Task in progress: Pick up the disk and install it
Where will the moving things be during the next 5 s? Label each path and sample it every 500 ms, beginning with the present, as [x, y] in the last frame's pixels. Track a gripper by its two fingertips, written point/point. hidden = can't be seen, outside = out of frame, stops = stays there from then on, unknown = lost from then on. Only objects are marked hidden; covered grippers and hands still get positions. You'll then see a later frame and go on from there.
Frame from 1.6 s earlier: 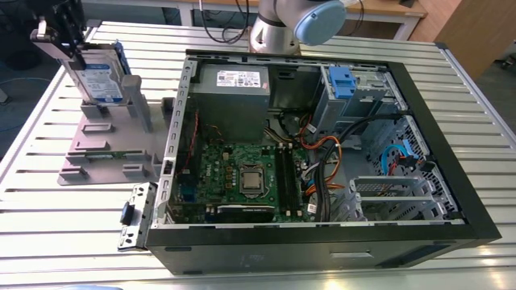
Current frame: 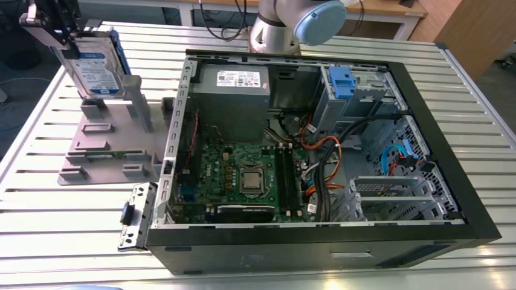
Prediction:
hard disk in blue caddy: [96, 65] [94, 62] [93, 59] [92, 56] [91, 55] [90, 54] [89, 51] [88, 50] [88, 48] [86, 44] [85, 42]
gripper: [80, 51]/[76, 60] [75, 41]/[70, 51] [75, 41]/[70, 50] [75, 40]/[70, 50] [74, 38]/[69, 48] [73, 38]/[68, 47] [71, 33]/[66, 43] [71, 33]/[66, 42] [71, 32]/[65, 42] [70, 30]/[64, 40] [67, 25]/[61, 34]

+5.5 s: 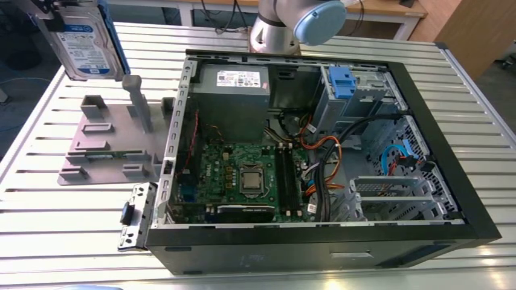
hard disk in blue caddy: [85, 42] [85, 42] [85, 41] [85, 40] [84, 40] [84, 39] [83, 39] [83, 38] [81, 33] stops
gripper: [66, 24]/[61, 34] [66, 24]/[60, 33] [66, 23]/[60, 32] [65, 22]/[60, 32] [65, 22]/[59, 31] [65, 21]/[59, 31] [64, 20]/[58, 29] [64, 19]/[58, 29] [61, 13]/[55, 23] stops

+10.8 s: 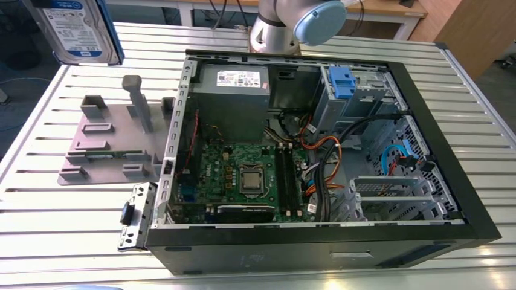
gripper: [54, 1]/[48, 10] outside/[47, 9] outside/[46, 8] outside/[46, 6] outside/[45, 6] outside/[45, 5] outside/[44, 4] stops

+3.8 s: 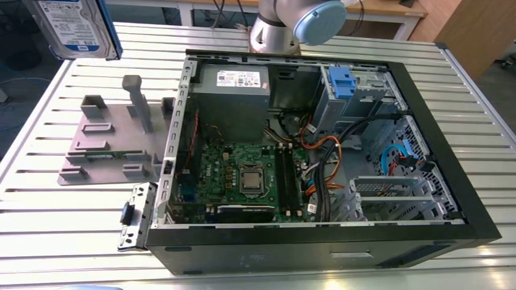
gripper: outside/[44, 3] outside/[43, 2] outside/[43, 1] outside/[42, 0] outside outside outside stops

